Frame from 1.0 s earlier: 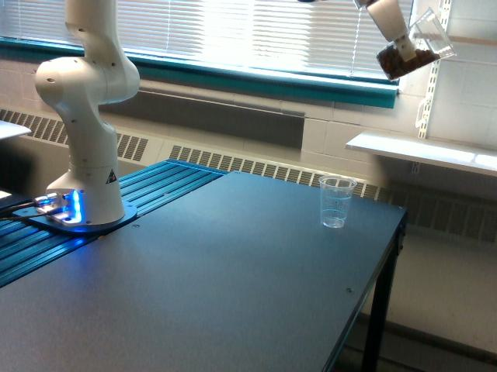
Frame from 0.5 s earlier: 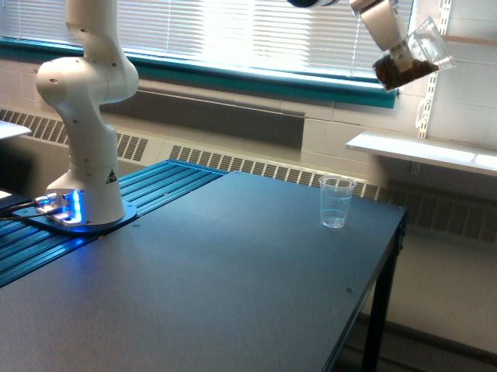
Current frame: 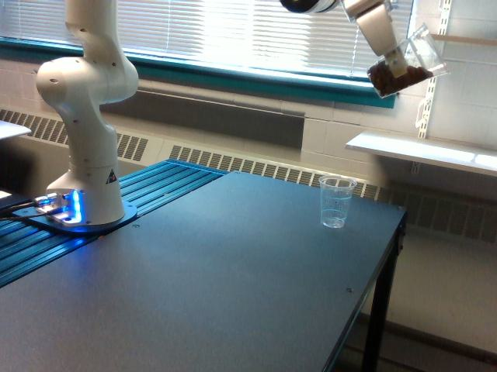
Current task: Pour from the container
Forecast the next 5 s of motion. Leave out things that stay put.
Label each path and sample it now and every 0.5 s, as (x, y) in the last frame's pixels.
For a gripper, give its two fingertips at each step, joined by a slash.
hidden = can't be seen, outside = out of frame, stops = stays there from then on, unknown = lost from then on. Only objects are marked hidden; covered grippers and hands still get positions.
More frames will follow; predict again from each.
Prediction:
clear plastic pouring cup: (407, 63) (384, 74) (360, 82) (348, 88) (337, 101) (327, 116) (319, 128) (313, 138) (311, 143) (313, 145) (315, 147)
dark brown beans: (394, 78) (372, 88) (347, 95) (337, 101) (326, 114) (318, 127) (310, 139) (304, 148) (302, 153) (304, 155) (307, 157)
gripper: (403, 74)/(404, 74) (382, 84)/(382, 84) (356, 92)/(355, 92) (344, 95)/(344, 95) (331, 109)/(331, 109) (324, 121)/(323, 121) (316, 134)/(315, 134) (308, 145)/(307, 145) (305, 149)/(304, 149) (306, 150)/(305, 150) (309, 153)/(307, 153)

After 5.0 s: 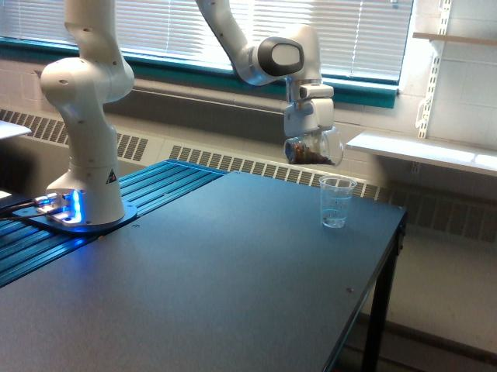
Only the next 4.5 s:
dark brown beans: (307, 157) (311, 161) (315, 166) (320, 176) (324, 190) (328, 205) (331, 210) (334, 216) stops

